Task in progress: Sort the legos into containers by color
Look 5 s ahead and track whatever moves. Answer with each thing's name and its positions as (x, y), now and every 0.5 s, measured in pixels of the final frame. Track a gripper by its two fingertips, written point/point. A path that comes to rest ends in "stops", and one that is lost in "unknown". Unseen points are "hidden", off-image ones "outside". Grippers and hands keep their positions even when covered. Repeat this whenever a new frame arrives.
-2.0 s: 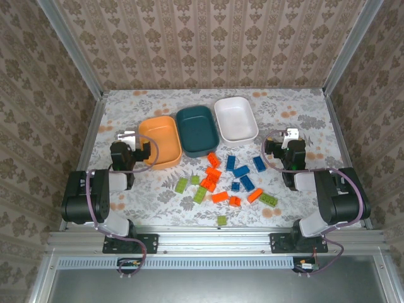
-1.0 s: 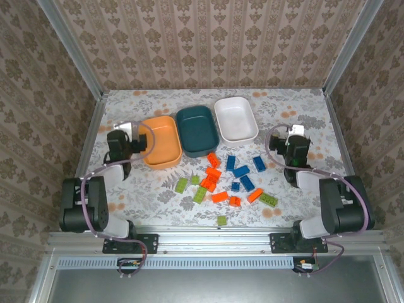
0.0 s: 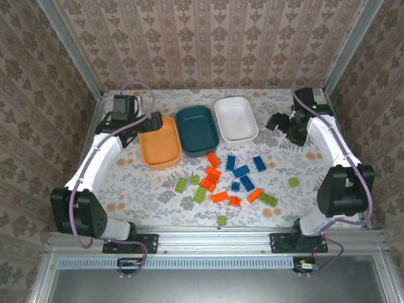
blue lego brick: (259, 164) (259, 164) (259, 164) (260, 164) (261, 164) (267, 163) (266, 137) (250, 124) (239, 126) (237, 130) hidden
robot's left gripper: (134, 123)/(157, 119) (157, 139)/(178, 137) (159, 142)/(179, 140) (155, 142)/(176, 139) (156, 142)/(176, 139) (157, 143)/(178, 139) (160, 143)/(179, 138) (160, 142)/(180, 137) (155, 144)/(175, 138) (157, 144)/(176, 138) (159, 144)/(177, 137)
robot's right gripper: (270, 128)/(290, 139) (258, 154)/(274, 160) (255, 163)/(269, 166) (255, 166)/(267, 169) (256, 166)/(264, 168) (261, 164)/(267, 165) (267, 145)/(273, 148) (242, 118)/(247, 120) (236, 128)/(241, 130) (234, 127)/(245, 130) (228, 155)/(240, 157)

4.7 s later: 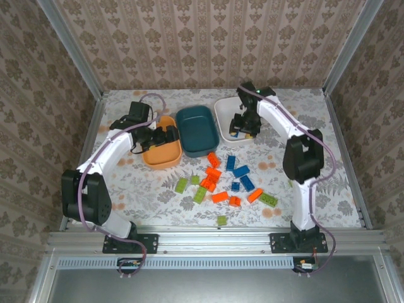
blue lego brick: (230, 163) (230, 163) (231, 163) (231, 158) (231, 146) (231, 132) (228, 129) stops
blue lego brick: (247, 183) (247, 183) (247, 183) (247, 183) (247, 183) (247, 183) (247, 183) (247, 183) (247, 183) (251, 181) (254, 158)
robot's left gripper: (157, 144)/(176, 138) (159, 144)/(177, 137) (157, 146)/(176, 139) (157, 146)/(175, 139) (158, 143)/(176, 136) (158, 146)/(176, 139) (157, 145)/(176, 138) (165, 141)/(184, 135) (180, 144)/(197, 139) stops
robot's right gripper: (234, 134)/(245, 137) (225, 158)/(237, 160) (226, 161)/(236, 162) (230, 160)/(236, 161) (231, 130)/(237, 132) (230, 125)/(237, 127) (237, 115)/(249, 119) (247, 176)/(258, 175) (245, 183)/(255, 181) (247, 185)/(253, 183) (251, 149)/(256, 149)

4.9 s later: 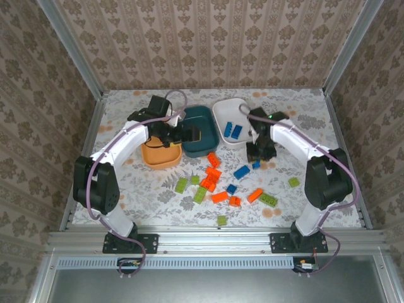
blue lego brick: (256, 162) (237, 129) (235, 121) stops
small square green lego: (294, 182) hidden hidden (294, 182) (293, 181) (293, 181) (293, 181) (285, 170) (271, 150) (258, 131) (221, 129)
robot's left gripper: (181, 143)/(199, 139) (172, 144)/(191, 142) (159, 157)/(180, 157) (165, 156)/(185, 155) (182, 151)/(203, 150) (180, 148)/(201, 147) (181, 148)/(201, 147) (181, 148)/(201, 147) (179, 148)/(199, 147) (175, 144)/(194, 142) (148, 151)/(167, 144)
robot's right gripper: (252, 162)/(257, 162) (233, 121)/(237, 122) (233, 113)/(244, 118) (284, 145)/(301, 154) (287, 172)/(297, 186) (288, 171)/(295, 184) (289, 169)/(297, 183) (287, 177)/(294, 189) (290, 179)/(294, 186) (266, 133)/(271, 139) (205, 122)/(210, 126)

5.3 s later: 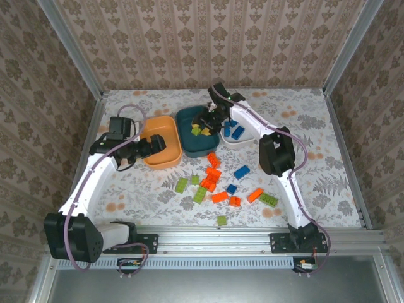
orange lego brick: (255, 196) (255, 196) (255, 196) (255, 196) (254, 195) (236, 180) (194, 145) (166, 146) (151, 152) stops
robot's left gripper: (143, 154)/(163, 145) (152, 155)/(171, 148) (172, 148)/(191, 144) (174, 144)/(193, 140) (173, 145)/(192, 141) (168, 146)/(187, 141) (147, 143)/(166, 134) (134, 152)/(152, 140) (136, 151)/(152, 139) (162, 146)/(181, 139) (175, 140)/(194, 135)
robot's right gripper: (195, 126)/(202, 132) (208, 127)/(220, 132) (258, 175)/(272, 182) (255, 184)/(262, 196) (251, 191)/(256, 200) (249, 184)/(251, 188) (197, 136)/(200, 139) (159, 138)/(165, 144) (166, 136)/(174, 142) (236, 149)/(249, 152) (260, 194)/(275, 192)

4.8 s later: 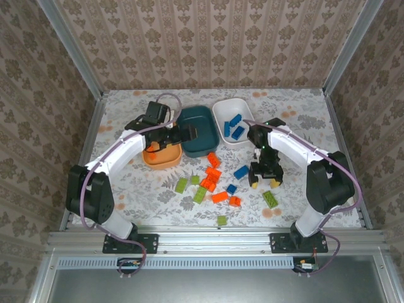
long green lego brick: (270, 199) (270, 199) (270, 199) (262, 186) (227, 135) (198, 135) (192, 144) stops
robot's left gripper: (175, 141)/(194, 136) (175, 140)/(194, 135) (172, 139)/(191, 133) (171, 140)/(190, 134) (161, 142)/(179, 134) (152, 149)/(171, 141) (153, 150)/(172, 142) stops
robot's right gripper: (256, 187)/(271, 187) (259, 194)/(275, 192) (262, 198)/(274, 198) (265, 190)/(271, 190) (222, 126)/(228, 129) (195, 130)/(201, 132) (195, 128)/(206, 132) (209, 155)/(221, 153) (206, 161)/(217, 158) (213, 161)/(220, 159) (215, 161)/(221, 159)

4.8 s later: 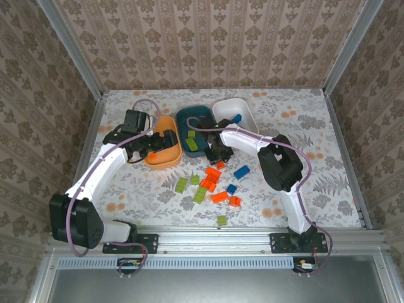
blue lego brick: (241, 172) (241, 172) (241, 172) (241, 172) (241, 172) (241, 172) (241, 172) (242, 173) (253, 151) (265, 130) (251, 123)
orange lego brick: (219, 162) (192, 151) (169, 146) (162, 157) stops
robot's left gripper: (155, 148)/(174, 141) (151, 146)/(170, 138) (143, 152)/(161, 143) (141, 153)/(159, 142) (151, 150)/(169, 141) (165, 147)/(184, 141) (163, 146)/(182, 139) (161, 146)/(180, 139) (162, 146)/(181, 139) (161, 148)/(180, 141) (154, 150)/(173, 142)
robot's right gripper: (216, 162)/(221, 160) (194, 151)/(200, 151) (164, 142)/(170, 144) (162, 142)/(171, 146) (197, 125)/(209, 128) (243, 164)/(255, 172) (239, 164)/(249, 172) (240, 170)/(247, 177) (256, 169)/(261, 175) (271, 131)/(275, 136) (242, 119)/(248, 122)

